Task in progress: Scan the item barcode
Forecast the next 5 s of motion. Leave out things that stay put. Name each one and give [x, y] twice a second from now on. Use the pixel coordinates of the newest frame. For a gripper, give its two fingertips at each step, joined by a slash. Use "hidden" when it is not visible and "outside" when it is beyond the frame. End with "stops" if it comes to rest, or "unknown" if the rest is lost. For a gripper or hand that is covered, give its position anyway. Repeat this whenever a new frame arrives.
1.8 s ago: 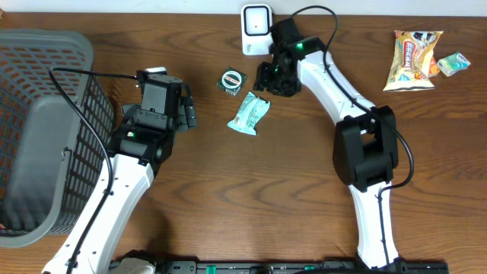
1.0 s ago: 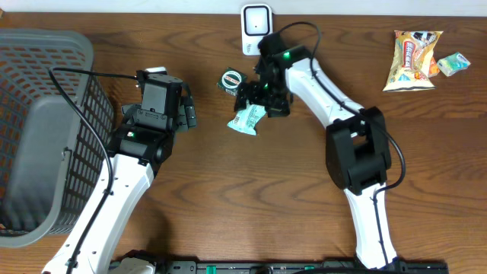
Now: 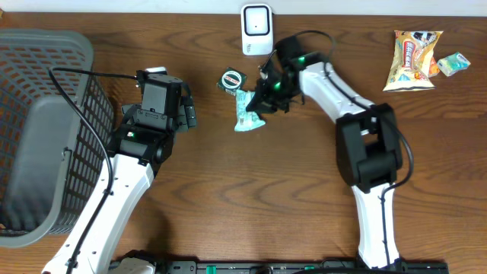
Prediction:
light teal wipes packet: [248, 110] [253, 55] [257, 50] [259, 54] [263, 61] [278, 79] [294, 100] [310, 132] [306, 134] [301, 137] [293, 133]
right gripper: [247, 106]/[252, 110] [253, 54]/[254, 58] [255, 49]/[256, 53] [257, 53]/[258, 57] [260, 59]/[262, 63] [273, 76]/[276, 80] [287, 97]/[292, 100] [302, 128]/[307, 125] [290, 127]/[308, 121] [283, 128]/[308, 121] [289, 131]/[296, 130]

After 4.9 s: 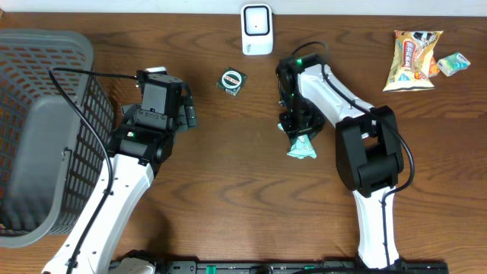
light teal wipes packet: [298, 139] [274, 109] [262, 70] [264, 29] [265, 9] [258, 7] [262, 9] [333, 33] [436, 71] hidden hidden
small green tissue pack: [454, 63] [454, 63] [454, 63] [454, 63] [454, 63] [454, 63] [454, 63] hidden hidden [475, 53] [475, 53]
right gripper: [294, 137]/[301, 135] [272, 107]/[277, 109] [260, 68]/[262, 72] [262, 29]/[264, 34] [263, 11]/[266, 15] [256, 11]/[260, 11] [259, 14]/[264, 12] [327, 34]/[332, 34] [427, 65]/[433, 67] [391, 52]/[426, 63] [313, 51]/[355, 58]

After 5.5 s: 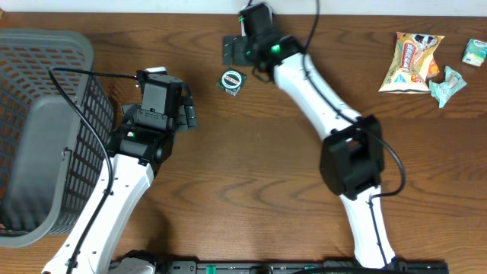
small dark green box with round label: [232, 81] [232, 81] hidden hidden hidden hidden hidden [234, 95] [255, 101] [275, 107] [276, 105]
right gripper: [227, 53]/[269, 55] [215, 74]/[253, 78] [221, 83]/[247, 78] [227, 89]/[243, 74] [230, 91]/[243, 73] [225, 88]/[241, 85] [220, 85]/[239, 98] [223, 85]/[246, 106] [240, 91]/[266, 109] [256, 97]/[287, 113] [258, 98]/[291, 102]

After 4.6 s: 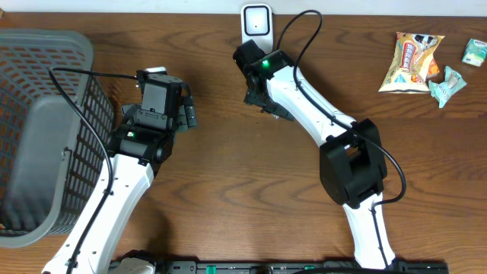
right gripper: [249, 101]/[290, 118] [261, 97]/[292, 98] [266, 107]/[289, 95] [267, 115]/[287, 97] [260, 98]/[295, 95] [257, 86]/[299, 104] [259, 88]/[296, 110] [261, 92]/[292, 112] [264, 96]/[288, 113] [260, 71]/[281, 80] [255, 39]/[273, 38]

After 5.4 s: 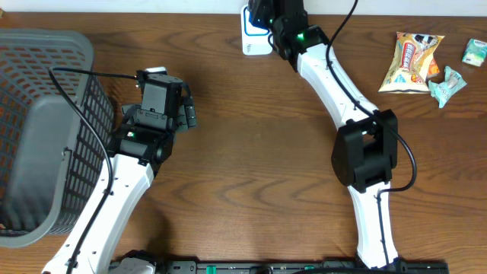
small dark green box with round label: hidden hidden [317, 18] [375, 47] [368, 63] [361, 62] stops
right gripper: [251, 13]/[266, 5] [256, 18]/[268, 6] [310, 17]/[322, 20] [395, 28]/[414, 49] [410, 43]/[439, 71] [398, 74]/[444, 92] [387, 121]/[453, 116] [377, 145]/[445, 132] [368, 153]/[429, 142] [368, 159]/[426, 146] [368, 165]/[424, 152]

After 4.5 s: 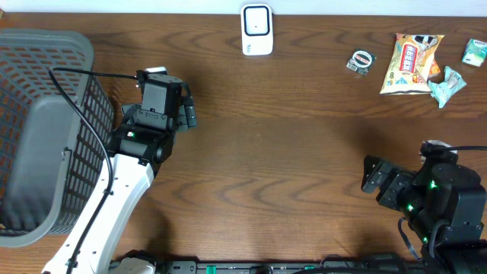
right gripper: [368, 159]/[426, 146] [368, 165]/[424, 151] [362, 163]/[416, 151] [352, 155]/[402, 147] [342, 154]/[389, 147] [336, 161]/[381, 151] [334, 159]/[380, 149] [342, 158]/[387, 152] stops

